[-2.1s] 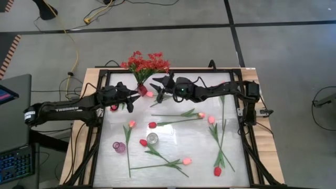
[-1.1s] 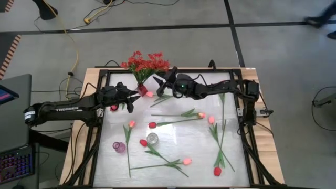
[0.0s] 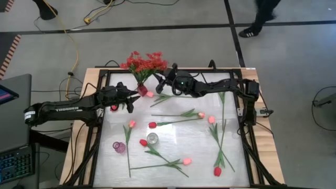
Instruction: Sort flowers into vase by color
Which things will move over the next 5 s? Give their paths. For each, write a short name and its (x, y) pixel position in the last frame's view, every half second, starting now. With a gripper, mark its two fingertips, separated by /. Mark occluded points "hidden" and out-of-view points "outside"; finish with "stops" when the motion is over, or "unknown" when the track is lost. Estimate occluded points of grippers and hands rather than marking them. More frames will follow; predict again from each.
bunch of small red flowers: (143, 67) (143, 68) (142, 69) (141, 69) (135, 66) (134, 66) (134, 66) (134, 67) stops
robot's left gripper: (138, 93)/(140, 96) (138, 92)/(140, 96) (138, 92)/(140, 96) (138, 92)/(140, 96) (138, 93)/(140, 96) (135, 87)/(137, 90) (134, 79)/(137, 83) (135, 78)/(138, 81) (135, 78)/(138, 80) (137, 78)/(137, 78) (135, 79)/(135, 79)
robot's right gripper: (153, 73)/(155, 70) (150, 76)/(151, 75) (146, 77)/(146, 77) (145, 82)/(145, 81) (138, 83)/(138, 83) (139, 85)/(139, 84) (139, 85)/(139, 84) (138, 89)/(138, 88) (138, 89)/(138, 88) (139, 91)/(139, 86) (147, 90)/(147, 82)

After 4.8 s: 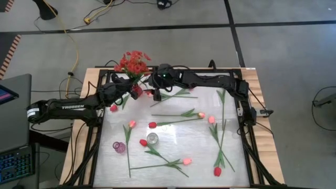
robot's left gripper: (136, 78)/(136, 78) (133, 80)/(133, 80) (132, 81)/(132, 81) (133, 84)/(133, 84) (132, 83)/(135, 85) (131, 84)/(136, 88) (132, 93)/(136, 97) (127, 98)/(131, 102) (123, 96)/(128, 100) (122, 97)/(126, 100) (123, 100)/(123, 100)
robot's right gripper: (144, 91)/(144, 83) (149, 88)/(149, 81) (148, 88)/(148, 81) (149, 88)/(149, 81) (151, 87)/(151, 80) (156, 88)/(156, 81) (165, 89)/(165, 83) (173, 91)/(173, 84) (173, 93)/(173, 86) stops

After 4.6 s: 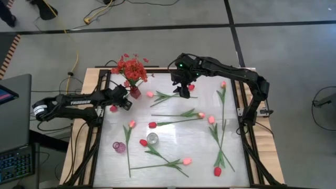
red tulip: (127, 96) (120, 98) (114, 100) (109, 104) (110, 113) (129, 110) (150, 109) (161, 114) (161, 116) (161, 113) (161, 110)
robot's left gripper: (122, 98)/(126, 100) (121, 100)/(121, 100) (112, 97)/(112, 97) (105, 111)/(105, 111) (105, 118)/(105, 118) (121, 117)/(121, 117) (143, 108)/(143, 108) (153, 116)/(153, 116) (153, 113)/(153, 113) (155, 111)/(155, 111) (156, 108)/(156, 108)
robot's right gripper: (174, 93)/(173, 86) (174, 96)/(174, 89) (176, 94)/(175, 88) (180, 94)/(180, 89) (182, 92)/(182, 87) (186, 95)/(186, 90) (191, 101)/(191, 96) (194, 117)/(194, 111) (180, 120)/(180, 115) (173, 112)/(172, 106) (168, 119)/(166, 111)

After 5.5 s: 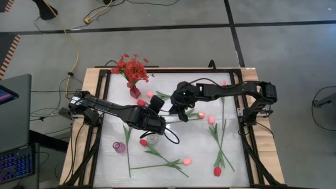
red tulip: (162, 110) (161, 101) (159, 94) (163, 115) (153, 119) (147, 123) (146, 127) (147, 129) (148, 131) (142, 130) (143, 129)
robot's left gripper: (157, 108)/(156, 108) (160, 103)/(157, 107) (134, 96)/(135, 105) (133, 110)/(133, 118) (136, 114)/(136, 122) stops
robot's right gripper: (169, 114)/(169, 112) (169, 110)/(169, 109) (163, 98)/(162, 98) (159, 120)/(159, 119) (148, 126)/(148, 126) (145, 135)/(145, 134) (144, 134)/(144, 133) (147, 133)/(147, 133) (148, 135)/(148, 132) (152, 138)/(151, 128) (188, 136)/(187, 127)

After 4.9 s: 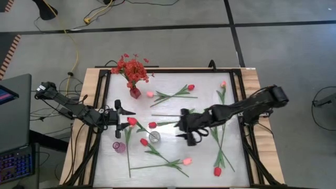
red tulip: (220, 149) (220, 149) (220, 149) (220, 149) (213, 147) (204, 143) (187, 136) (165, 126) (158, 124) stops
robot's right gripper: (177, 136)/(176, 127) (216, 142)/(211, 134) (226, 143)/(219, 138) (225, 145)/(220, 141) (223, 146)/(221, 145) (218, 146)/(218, 146) (175, 132)/(175, 132) (158, 124)/(158, 124) (156, 128)/(156, 128) (155, 129)/(155, 129) (155, 126)/(155, 125)

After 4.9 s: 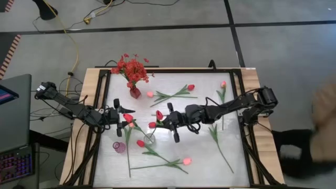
red tulip: (138, 128) (148, 121) stops
red tulip: (155, 124) (158, 122) (159, 124) (162, 126) (165, 127) stops
red tulip: (173, 95) (173, 95) (173, 95) (173, 95) (173, 95) (173, 95) (173, 95) (173, 95) (173, 95) (178, 92) (184, 88)
clear glass vase: (150, 139) (158, 132) stops
robot's left gripper: (135, 112)/(136, 119) (135, 112)/(136, 119) (135, 112)/(136, 119) (135, 112)/(136, 119) (135, 113)/(136, 120) (135, 113)/(136, 120) (135, 108)/(137, 115) (135, 104)/(137, 110) (135, 103)/(137, 109) (135, 104)/(138, 110) (136, 106)/(138, 113)
robot's right gripper: (155, 126)/(155, 126) (156, 124)/(156, 124) (158, 126)/(158, 123) (162, 127)/(162, 118) (179, 125)/(178, 114) (188, 109)/(189, 100) (176, 96)/(175, 88) (177, 97)/(176, 90) (178, 99)/(177, 93) (180, 92)/(180, 91) (190, 89)/(190, 88)

